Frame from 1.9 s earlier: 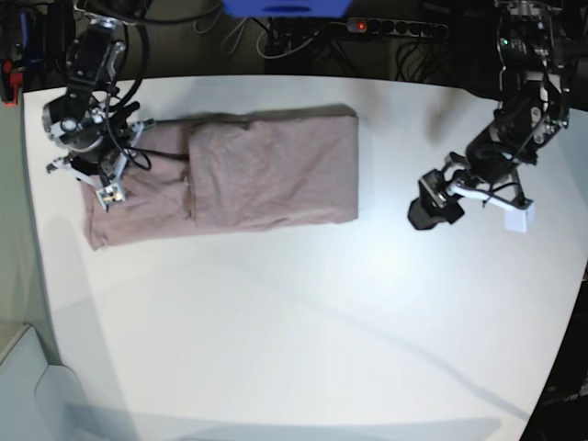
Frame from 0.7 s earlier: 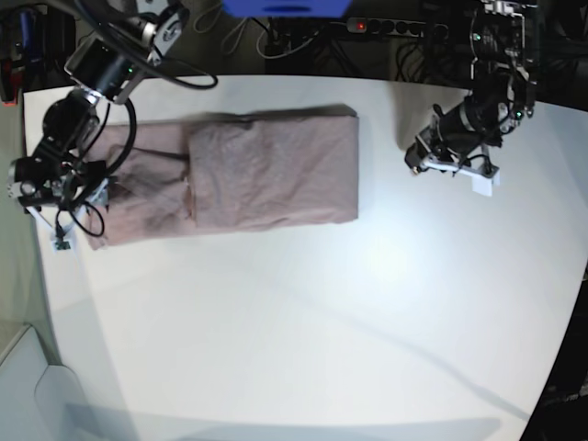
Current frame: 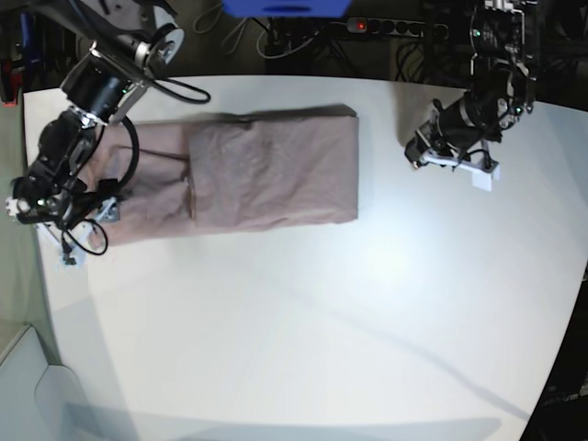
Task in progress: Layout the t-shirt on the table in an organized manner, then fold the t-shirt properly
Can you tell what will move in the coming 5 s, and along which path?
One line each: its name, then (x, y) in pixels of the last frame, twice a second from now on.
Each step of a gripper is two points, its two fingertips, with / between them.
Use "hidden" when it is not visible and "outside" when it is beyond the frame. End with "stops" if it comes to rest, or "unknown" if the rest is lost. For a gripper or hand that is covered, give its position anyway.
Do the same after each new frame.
mauve t-shirt: (225, 176) (221, 176) (221, 180) (222, 178) (224, 175) (227, 172) (230, 173) (245, 172) (267, 172) (278, 175) (283, 175)
robot's left gripper: (412, 165)/(411, 165) (412, 166)/(412, 166) (412, 166)/(412, 166) (412, 167)/(412, 167) (413, 167)/(413, 167) (413, 165)/(413, 165) (390, 196)/(390, 196) (361, 190)/(361, 190) (353, 189)/(353, 189) (346, 189)/(346, 189) (347, 189)/(347, 189)
robot's right gripper: (113, 209)/(74, 211) (117, 205)/(81, 204) (124, 211)/(90, 207) (122, 215)/(91, 207) (123, 210)/(119, 209) (110, 185)/(106, 185) (116, 207)/(111, 208) (177, 195)/(171, 197) (240, 204)/(235, 207) (293, 200)/(289, 204) (311, 200)/(307, 204)

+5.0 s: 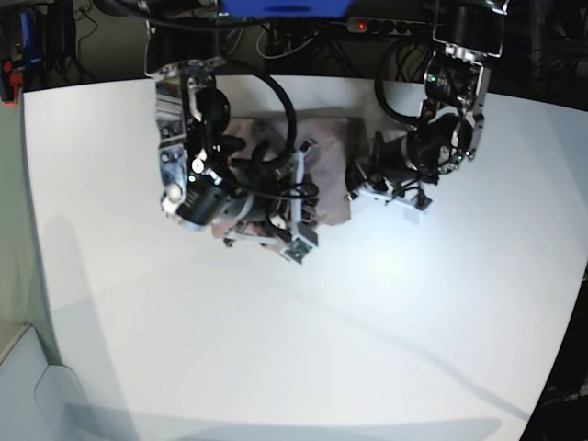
robot's left gripper: (347, 189)/(347, 189) (348, 189)/(348, 189) (348, 188)/(348, 188) (353, 187)/(353, 187) (360, 185)/(360, 185) (367, 187)/(367, 187) (472, 175)/(472, 175) (470, 162)/(470, 163) (459, 189)/(459, 189) (401, 209)/(376, 226) (368, 185)/(338, 192)
robot's right gripper: (311, 200)/(307, 204) (332, 197)/(328, 201) (336, 198)/(328, 209) (336, 203)/(316, 230) (230, 229)/(229, 230) (302, 158)/(301, 159) (290, 170)/(290, 171) (292, 157)/(292, 158) (235, 180)/(234, 181) (197, 180)/(196, 180) (194, 180)/(194, 181)

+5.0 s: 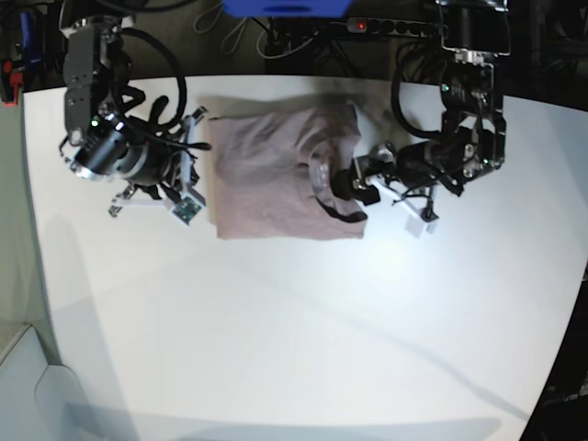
mauve t-shirt: (288, 175) (277, 175) (266, 175) (265, 182) (263, 188) (251, 194) (232, 198) (226, 197) stops
robot's left gripper: (368, 185)/(338, 192) (332, 177)/(300, 181) (324, 175)/(293, 179) (299, 186)/(293, 187) (286, 201)/(280, 197) (256, 224)/(255, 216) (221, 228)/(223, 221) (222, 228)/(224, 221) (218, 239)/(226, 214) (221, 273)/(227, 246) (239, 321)/(237, 291)
robot's right gripper: (194, 180)/(194, 181) (194, 180)/(193, 181) (182, 183)/(181, 184) (177, 185)/(176, 186) (72, 198)/(72, 198) (18, 158)/(17, 158) (6, 124)/(5, 124) (9, 119)/(8, 119) (9, 117)/(8, 117) (14, 115)/(13, 115) (19, 114)/(18, 114)

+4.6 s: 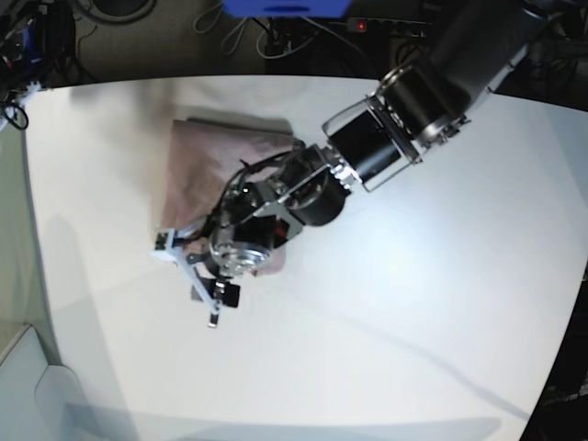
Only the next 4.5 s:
robot's left gripper: (212, 285)/(217, 257) (289, 334)/(282, 309) (459, 236)/(459, 235) (508, 133)/(508, 133) (513, 123)/(513, 123) (470, 101)/(470, 101) (390, 32)/(390, 32) outside (356, 18)/(356, 18) (388, 29)/(388, 29)
robot's right gripper: (14, 115)/(13, 115) (24, 118)/(23, 118) (141, 174)/(140, 175) (245, 173)/(244, 174) (238, 143)/(237, 144) (163, 120)/(162, 121) (124, 45)/(124, 45) outside outside outside

